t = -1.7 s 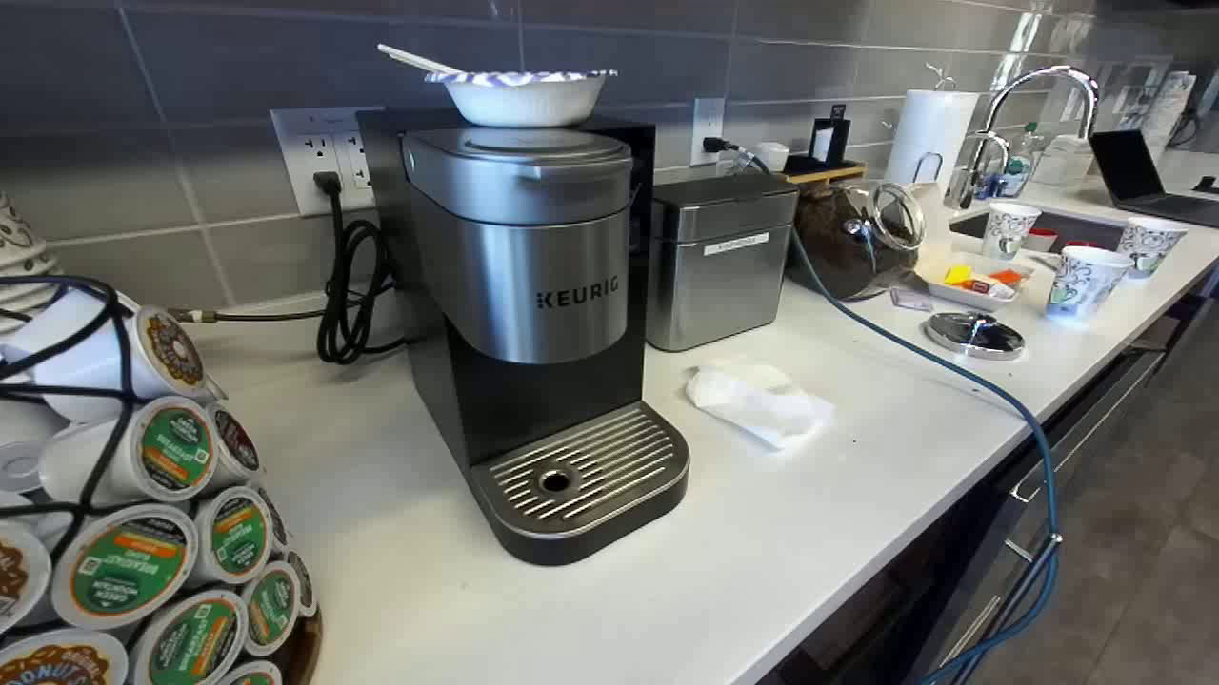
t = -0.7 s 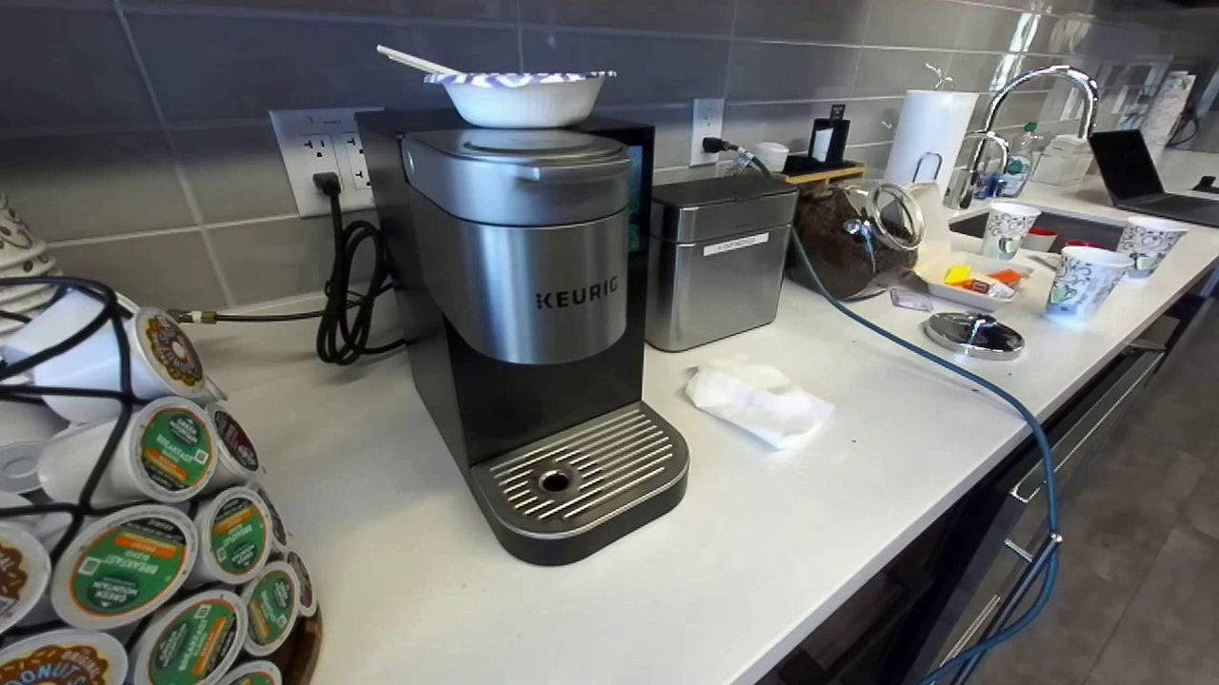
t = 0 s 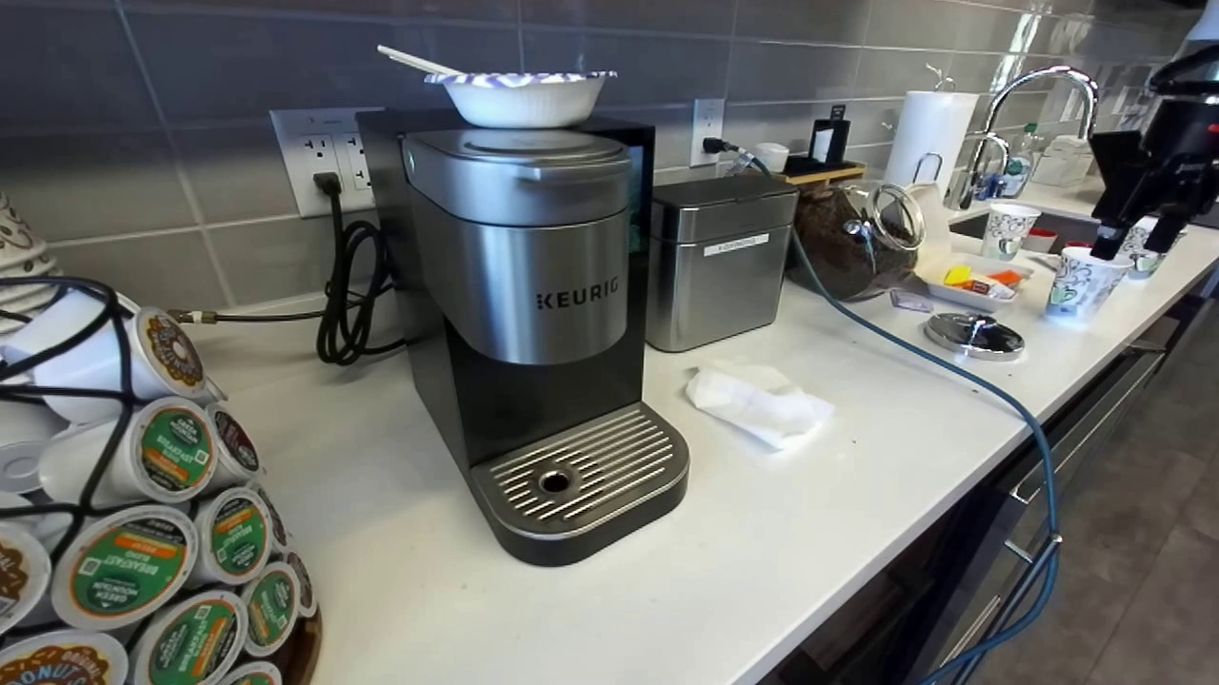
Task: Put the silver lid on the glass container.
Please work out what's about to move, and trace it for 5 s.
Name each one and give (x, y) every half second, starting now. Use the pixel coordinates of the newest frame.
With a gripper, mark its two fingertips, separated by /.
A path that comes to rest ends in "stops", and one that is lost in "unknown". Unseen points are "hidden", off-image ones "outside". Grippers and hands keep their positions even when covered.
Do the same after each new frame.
silver lid: (973, 335) (973, 335) (973, 335) (973, 335) (973, 335) (974, 335) (978, 332) (982, 308) (987, 284) (963, 231) (958, 206)
gripper: (1152, 250)/(1103, 258) (1107, 252)/(1063, 255) (1049, 287)/(1009, 291) (1032, 286)/(992, 292) (1009, 297)/(971, 305) (997, 313)/(963, 319) (983, 322)/(964, 325) (983, 310)/(964, 314) (994, 269)/(976, 273) (979, 214)/(960, 221) (938, 172)/(922, 176)

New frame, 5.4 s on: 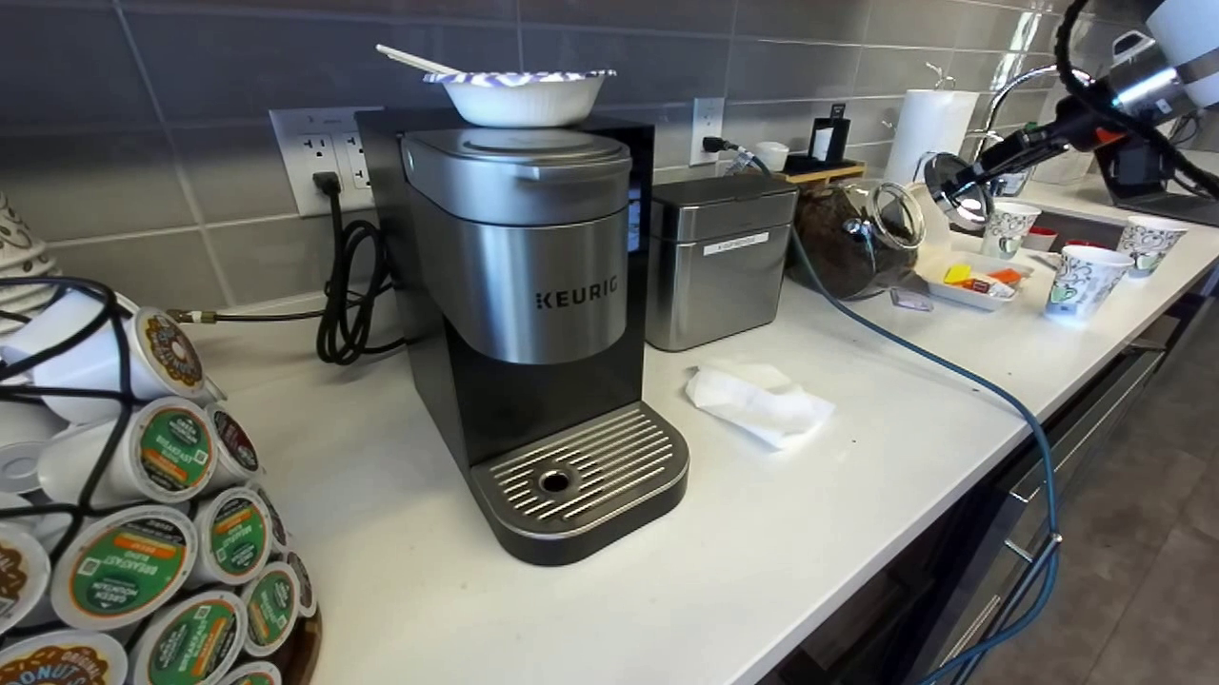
silver lid: (958, 192) (965, 220) (952, 204) (930, 207) (910, 209) (905, 211) stops
gripper: (972, 182)/(959, 183) (976, 214)/(964, 215) (966, 195)/(954, 197) (943, 196)/(931, 197) (924, 200)/(913, 201) (916, 204)/(906, 207) (911, 203)/(901, 206) (911, 205)/(900, 207) (911, 213)/(895, 217) (926, 215)/(901, 220) (985, 257)/(971, 267)

